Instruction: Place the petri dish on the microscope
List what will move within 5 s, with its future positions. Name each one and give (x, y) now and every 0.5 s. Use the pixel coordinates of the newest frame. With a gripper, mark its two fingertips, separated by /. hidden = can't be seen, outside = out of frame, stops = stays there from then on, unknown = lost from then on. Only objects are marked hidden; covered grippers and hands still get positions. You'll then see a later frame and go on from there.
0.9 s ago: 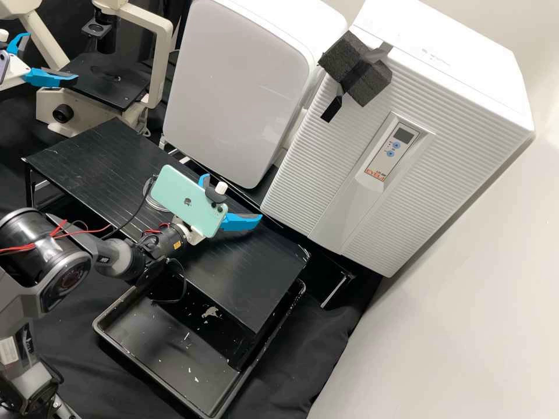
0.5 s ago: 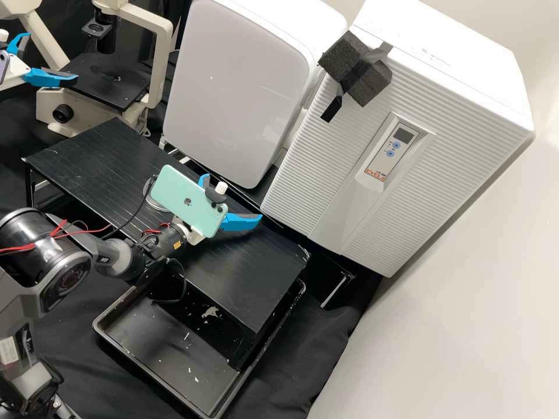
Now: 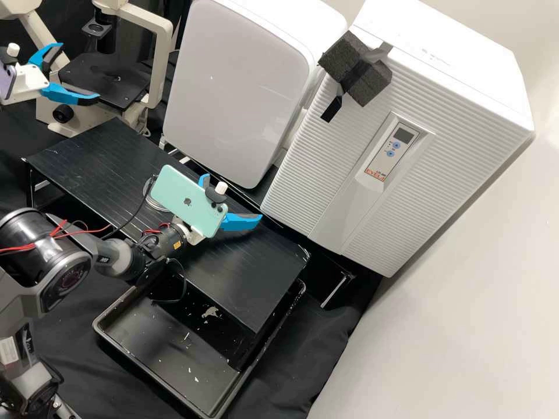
left gripper: (100, 96)/(63, 44) (135, 134)/(124, 77) (139, 164)/(140, 108) (147, 190)/(157, 135) (161, 208)/(172, 152) (165, 215)/(177, 162) (167, 215)/(177, 165) (167, 215)/(177, 165) (167, 216)/(176, 167) (169, 216)/(175, 174) (170, 216)/(175, 176)

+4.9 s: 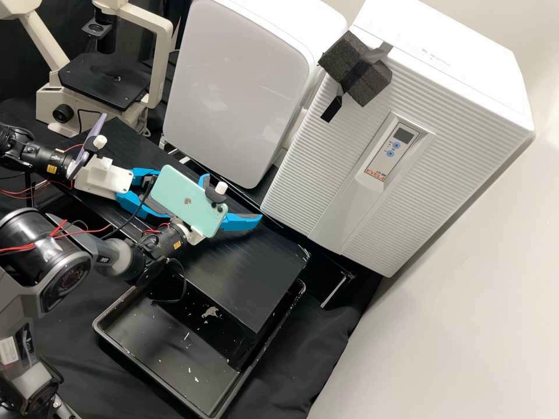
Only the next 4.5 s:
clear petri dish: (167, 195) (165, 194) (148, 148) (128, 104) (109, 86) (96, 72) (106, 72) stops
left gripper: (170, 216)/(176, 176) (169, 215)/(174, 175) (154, 162)/(151, 126) (138, 116)/(126, 82) (122, 96)/(102, 66) (113, 81)/(86, 53) (122, 81)/(97, 54) (122, 79)/(95, 51) (121, 81)/(90, 51) (103, 81)/(63, 47)

